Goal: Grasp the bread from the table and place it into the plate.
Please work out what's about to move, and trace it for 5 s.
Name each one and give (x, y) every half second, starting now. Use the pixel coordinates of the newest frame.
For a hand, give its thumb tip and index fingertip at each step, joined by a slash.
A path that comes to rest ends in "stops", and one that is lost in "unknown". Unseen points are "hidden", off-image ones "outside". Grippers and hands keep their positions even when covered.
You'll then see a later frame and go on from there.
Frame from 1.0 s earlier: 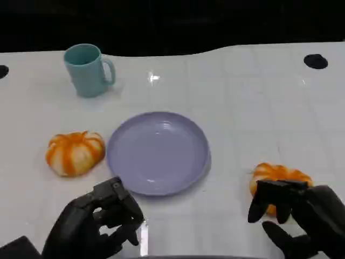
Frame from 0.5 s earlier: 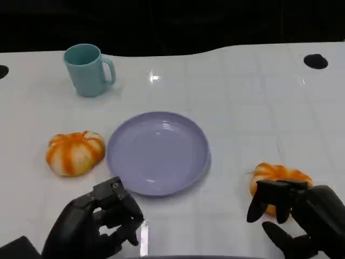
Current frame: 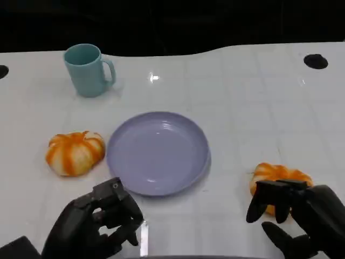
orange striped bread roll: (281, 190) (281, 190) (281, 190) (281, 190) (280, 187) (276, 180) (270, 171) (234, 152) (196, 140) (170, 141) (151, 165)
left robot hand: (134, 224)/(141, 220) (133, 221)/(140, 218) (133, 221)/(140, 217) (134, 221)/(141, 218) (135, 223)/(142, 219) (136, 223)/(143, 220) (137, 224)/(145, 221) (138, 224)/(146, 221) (139, 225)/(147, 222) (141, 227)/(149, 223) (144, 228)/(152, 224)
right robot hand: (264, 224)/(250, 221) (272, 223)/(248, 190) (283, 222)/(255, 164) (284, 225)/(256, 165) (279, 222)/(254, 174) (270, 208)/(251, 171) (259, 192)/(245, 166) (225, 174)/(210, 149) (189, 162)/(172, 136) (166, 156)/(147, 124) (163, 155)/(143, 108)

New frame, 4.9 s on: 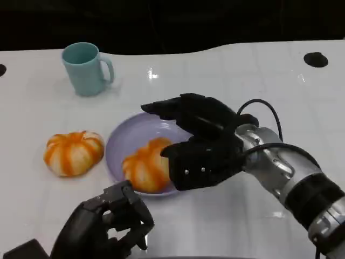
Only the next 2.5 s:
orange striped bread roll: (150, 165) (160, 165) (163, 165) stops
left robot hand: (144, 228)/(152, 224) (143, 226)/(150, 222) (143, 226)/(150, 222) (145, 229)/(153, 225) (143, 229)/(150, 226) (137, 227)/(144, 223)
right robot hand: (161, 153)/(142, 107) (172, 167)/(151, 114) (208, 187)/(185, 140) (245, 205)/(226, 185) (263, 217)/(249, 217) (264, 217)/(250, 216)

